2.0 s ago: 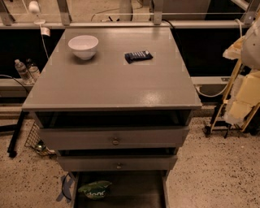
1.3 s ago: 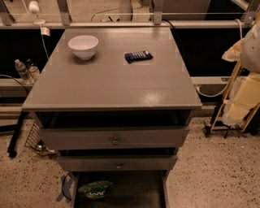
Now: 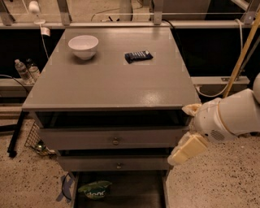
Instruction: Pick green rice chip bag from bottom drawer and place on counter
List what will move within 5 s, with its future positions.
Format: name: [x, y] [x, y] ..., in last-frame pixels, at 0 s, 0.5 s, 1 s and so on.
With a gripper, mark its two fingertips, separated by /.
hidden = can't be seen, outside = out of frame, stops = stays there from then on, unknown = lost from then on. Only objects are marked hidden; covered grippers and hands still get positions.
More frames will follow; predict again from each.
robot gripper: [183, 108]/[170, 162] [182, 127]/[171, 179] [176, 152]/[164, 202] [170, 159]/[159, 206] [160, 168]/[151, 206] [150, 176]/[140, 206] [141, 179]/[130, 206] [135, 180]/[125, 206] [133, 180]/[121, 206] [131, 178]/[117, 206] [127, 178]/[113, 206]

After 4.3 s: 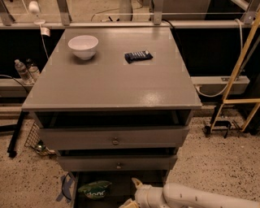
green rice chip bag: [95, 190] [95, 190] [95, 190] [95, 190] [95, 190] [95, 190] [95, 190] [95, 189] [98, 189] [101, 189] [106, 187]
robot gripper: [132, 179]/[118, 206] [129, 178]/[114, 206] [125, 177]/[110, 206] [120, 176]/[105, 206] [113, 175]/[99, 206] [108, 176]/[97, 199] [103, 179]/[98, 193] [102, 181]/[100, 188] [105, 181]/[104, 188] [109, 181]/[107, 188] [114, 180]/[112, 188]

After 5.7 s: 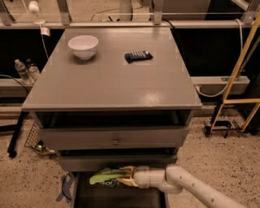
green rice chip bag: [109, 178] [111, 177] [115, 175] [126, 170] [136, 166] [148, 158] [159, 150] [166, 144] [171, 139] [178, 132] [190, 121]
robot gripper: [117, 170]/[116, 178] [119, 170]/[118, 178] [124, 167]/[123, 176] [135, 163]/[134, 172] [145, 160]/[145, 169] [158, 152]/[157, 161] [171, 143]/[170, 154] [178, 136]/[176, 146] [183, 131]/[180, 141] [190, 122]/[185, 132] [201, 106]/[196, 115]

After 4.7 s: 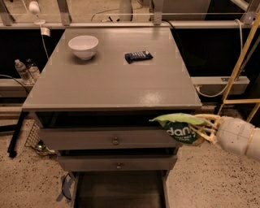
green rice chip bag: [182, 128] [194, 117] [197, 105] [195, 93] [193, 81] [181, 67] [169, 63] [160, 64] [156, 64] [153, 64] [151, 65]
robot gripper: [193, 117]/[188, 126] [205, 101]/[199, 110] [208, 86]/[201, 96] [207, 72]/[199, 83] [206, 58]/[196, 70] [192, 46]/[187, 57] [179, 43]/[176, 54] [169, 46]/[166, 56] [165, 48]/[164, 59] [162, 51]/[164, 63] [161, 54]/[164, 65]

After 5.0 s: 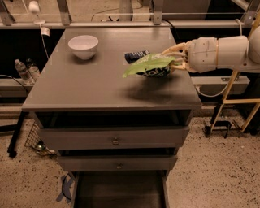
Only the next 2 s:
green rice chip bag: [151, 65] [149, 66] [151, 72] [153, 77] [155, 79]
robot gripper: [161, 54]/[164, 65] [159, 55]/[162, 66] [162, 42]/[164, 78] [166, 29]/[168, 89] [168, 28]/[173, 88]

